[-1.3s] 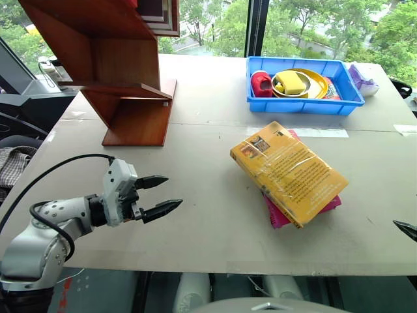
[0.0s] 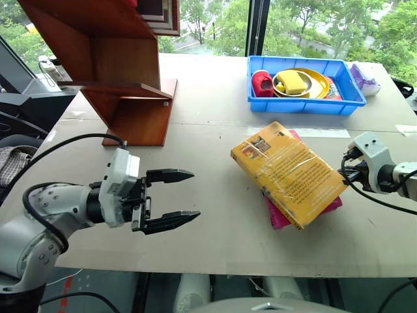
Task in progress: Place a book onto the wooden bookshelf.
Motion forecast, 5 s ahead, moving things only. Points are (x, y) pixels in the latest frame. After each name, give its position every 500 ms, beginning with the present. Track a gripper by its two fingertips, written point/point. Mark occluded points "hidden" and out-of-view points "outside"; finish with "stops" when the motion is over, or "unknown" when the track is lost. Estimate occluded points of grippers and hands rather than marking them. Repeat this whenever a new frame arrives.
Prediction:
yellow book: (289, 172) (274, 171) (249, 171) (234, 171) (234, 171) (232, 169) (229, 166) (227, 163) (215, 62) (157, 41) (118, 68)
pink book: (291, 177) (281, 176) (258, 177) (242, 178) (241, 178) (244, 178) (250, 177) (255, 177) (255, 177) (255, 177) (252, 175)
left gripper: (194, 175)/(201, 213) (194, 170)/(202, 209) (193, 168)/(202, 206) (173, 171)/(187, 195) (170, 167)/(177, 175) (182, 163)/(183, 166) (192, 162)/(190, 166) (201, 160)/(198, 167) (190, 68)/(183, 83) (144, 41)/(140, 63) (117, 58)/(117, 79)
right gripper: (324, 171)/(323, 180) (306, 172)/(305, 180) (279, 173)/(278, 181) (286, 173)/(281, 184) (323, 163)/(318, 193) (334, 155)/(329, 196) (327, 152)/(321, 193) (321, 149)/(313, 190) (324, 124)/(313, 158) (322, 111)/(310, 143) (321, 98)/(308, 134)

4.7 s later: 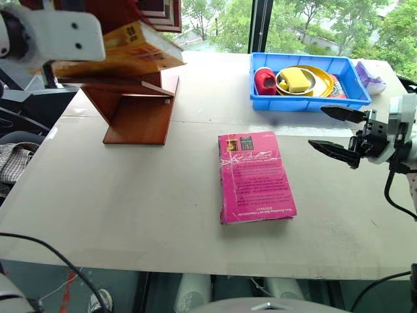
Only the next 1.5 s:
yellow book: (119, 53) (116, 73) stops
left gripper: (112, 47)/(112, 70) (118, 58)/(119, 83) (130, 61)/(140, 97) (199, 119)/(219, 139)
right gripper: (320, 108)/(308, 141) (323, 93)/(309, 130) (327, 95)/(313, 131) (330, 130)/(318, 159)

